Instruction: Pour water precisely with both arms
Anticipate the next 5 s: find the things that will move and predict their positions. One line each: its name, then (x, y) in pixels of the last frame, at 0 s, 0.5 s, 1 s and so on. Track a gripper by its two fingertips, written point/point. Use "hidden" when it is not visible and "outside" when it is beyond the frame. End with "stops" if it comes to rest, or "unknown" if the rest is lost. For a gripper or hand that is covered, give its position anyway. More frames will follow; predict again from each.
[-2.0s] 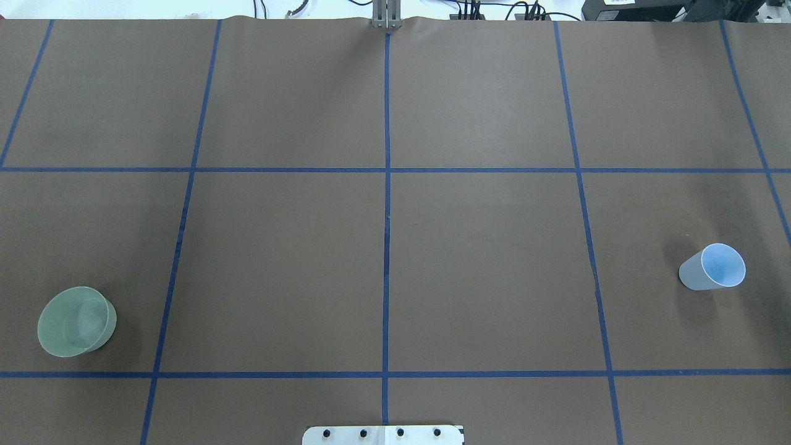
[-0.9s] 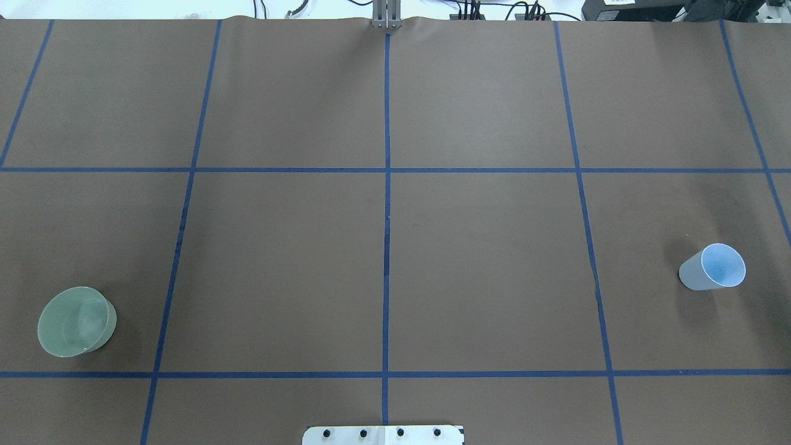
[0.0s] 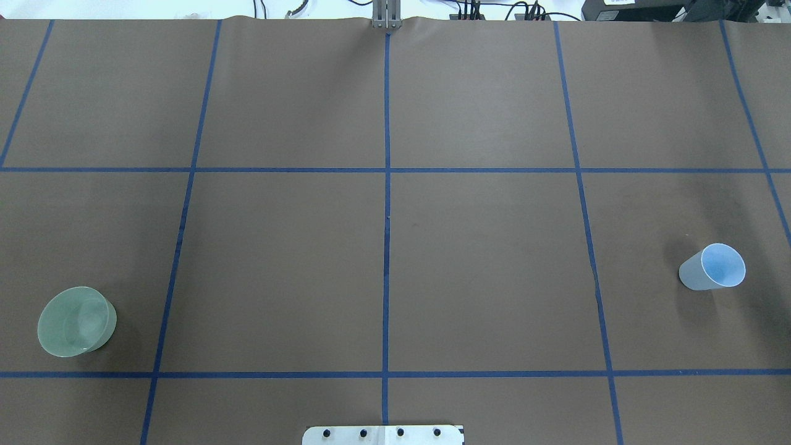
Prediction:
pale green bowl: (77, 321) (77, 321) (77, 321) (78, 321) (79, 323) (81, 325) (92, 323) (121, 314) (184, 278) (309, 217) (383, 197)
robot's left gripper: outside outside/(12, 264) (25, 307)/(67, 299) (40, 321)/(77, 315) (44, 327)/(65, 324) (52, 333)/(55, 332) (57, 333)/(58, 333) (79, 328)/(81, 328) (172, 277)/(173, 277) (298, 212)/(299, 212) (352, 207)/(353, 207)

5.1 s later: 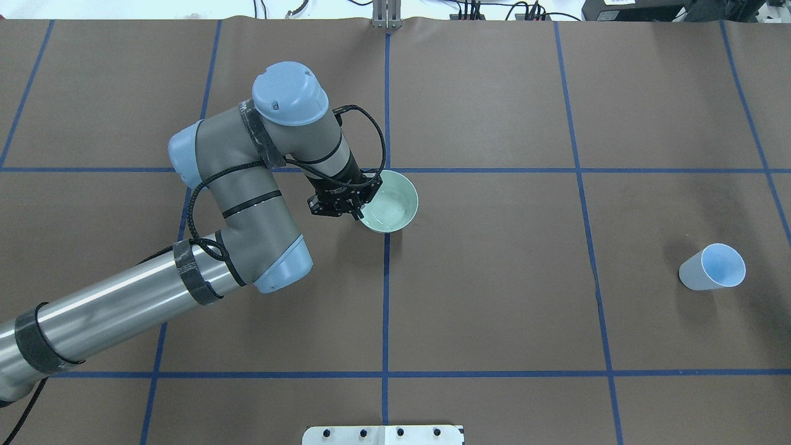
robot's left gripper: (354, 212)/(355, 211) (356, 224)/(357, 223) (340, 189)/(370, 175) (295, 166)/(339, 143) (201, 191)/(253, 175) (161, 209)/(215, 195) (162, 210)/(216, 196) (164, 212)/(217, 198) (165, 213)/(218, 199) (170, 218)/(223, 202) (174, 221)/(226, 205)
robot's right gripper: outside outside outside outside outside (769, 223)/outside (739, 235)/outside (705, 256)/(763, 267) (698, 274)/(756, 286) (694, 282)/(750, 295) (687, 279)/(740, 292)

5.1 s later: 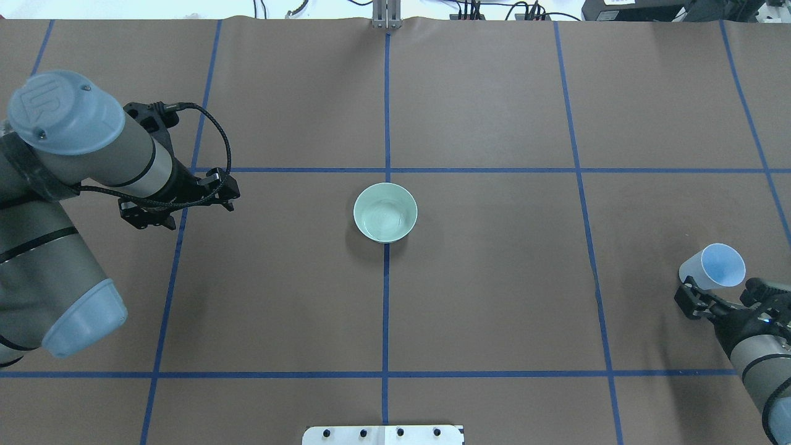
robot's left gripper: (174, 221)/(226, 205) (175, 222)/(227, 206) (177, 224)/(230, 208) (180, 228)/(232, 212) (181, 230)/(234, 214) (185, 231)/(237, 215) (187, 234)/(239, 218) stops
robot's right gripper: (683, 278)/(736, 291) (684, 275)/(736, 287) (688, 273)/(741, 285) (680, 273)/(731, 284) (675, 272)/(725, 283) (679, 268)/(729, 279) (682, 264)/(733, 276) (686, 262)/(736, 274) (686, 260)/(737, 272) (686, 258)/(736, 271) (687, 252)/(733, 263)

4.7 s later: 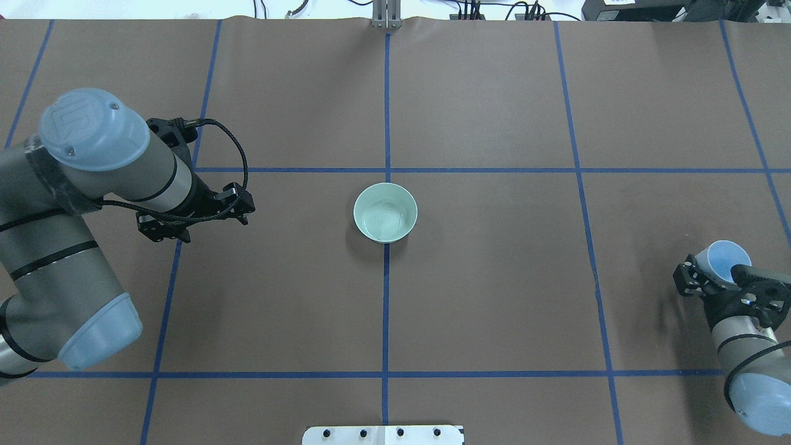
light blue cup: (719, 265) (721, 259) (716, 245) (692, 219) (650, 191) (607, 176) (532, 179) (472, 183) (455, 189) (438, 196) (425, 200)
robot's left gripper: (189, 234)/(241, 219) (194, 239)/(246, 223) (198, 242)/(250, 225) (200, 242)/(252, 225) (201, 240)/(253, 223) (202, 239)/(254, 222) (189, 224)/(243, 212) (121, 211)/(177, 212) (91, 207)/(148, 212) (81, 208)/(139, 214) (80, 208)/(138, 213)
robot's right gripper: (685, 256)/(732, 268) (690, 250)/(732, 261) (689, 241)/(728, 250) (668, 214)/(707, 220) (627, 188)/(667, 188) (577, 180)/(615, 169) (503, 189)/(536, 170) (452, 198)/(483, 175) (417, 204)/(447, 179) (416, 223)/(442, 195) (409, 223)/(433, 195)

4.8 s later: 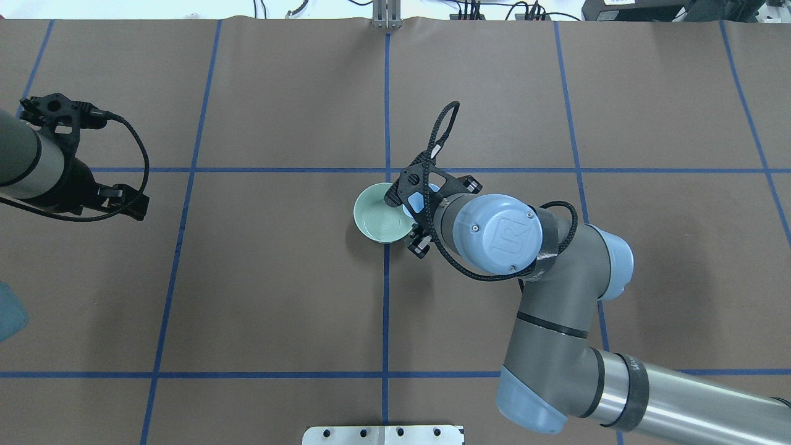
robot's right gripper: (415, 226)/(439, 197) (401, 222)/(424, 194) (405, 226)/(427, 197) (406, 227)/(427, 197) (411, 225)/(429, 193) (406, 216)/(423, 183) (411, 213)/(425, 180) (415, 219)/(427, 185) (420, 219)/(427, 185) (422, 217)/(427, 182) (411, 218)/(419, 184)

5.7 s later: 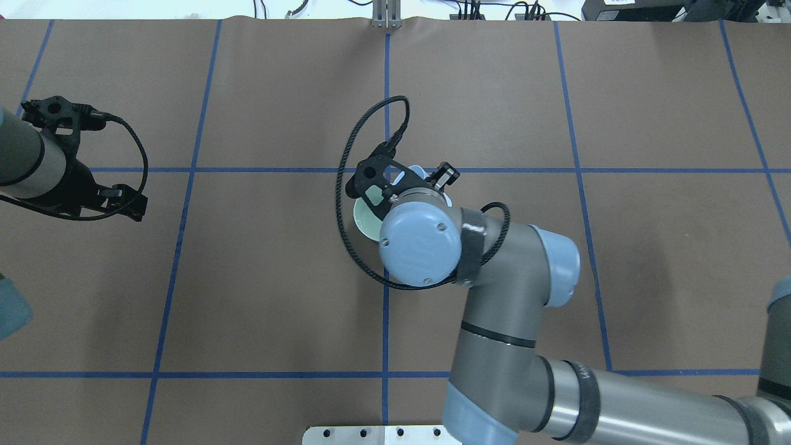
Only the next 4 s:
light blue cup: (423, 190) (527, 162) (631, 134) (693, 133) (723, 151) (723, 174) (715, 186) (713, 189) (708, 200)
robot's right gripper: (406, 207)/(432, 178) (502, 158)/(541, 142) (614, 129)/(658, 120) (667, 143)/(706, 140) (699, 161)/(736, 160) (689, 178)/(726, 176) (683, 190)/(719, 187) (681, 192)/(717, 188) (677, 193)/(724, 189)

